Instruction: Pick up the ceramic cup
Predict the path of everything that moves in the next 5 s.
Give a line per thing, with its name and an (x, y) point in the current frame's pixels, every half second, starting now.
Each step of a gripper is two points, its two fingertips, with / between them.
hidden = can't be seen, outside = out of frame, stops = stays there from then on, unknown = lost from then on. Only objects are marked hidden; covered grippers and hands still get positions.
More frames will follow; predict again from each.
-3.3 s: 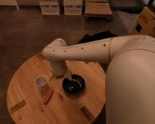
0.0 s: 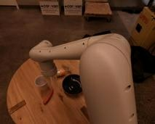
robot's right gripper: (50, 83)/(57, 82) (43, 84)/(58, 82) (44, 84)/(56, 82) (44, 84)/(56, 82) (44, 84)/(56, 82) (48, 83)/(51, 83) (48, 83)/(50, 82) (49, 82)/(50, 81) (49, 81)/(50, 81) (46, 81)/(54, 81) (41, 81)/(58, 79)

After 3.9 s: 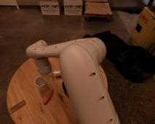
robot's right gripper: (49, 81)/(50, 81) (47, 81)/(51, 81) (41, 81)/(58, 79) (41, 81)/(58, 79) (43, 83)/(59, 81) (44, 85)/(59, 83) (42, 85)/(59, 83) (41, 85)/(58, 84) (41, 85)/(57, 84) (45, 86)/(50, 85) (47, 85)/(48, 85)

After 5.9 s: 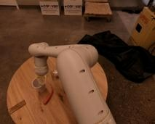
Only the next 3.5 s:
small white cup: (39, 85) (39, 85) (39, 84) (39, 85) (39, 85) (39, 86) (38, 85) (37, 81)
robot's right gripper: (42, 85)/(44, 85) (34, 85)/(51, 84) (34, 85)/(51, 84) (35, 84)/(52, 82) (38, 85)/(55, 84) (43, 87)/(48, 87) (45, 84)/(46, 84) (41, 78)/(43, 79)

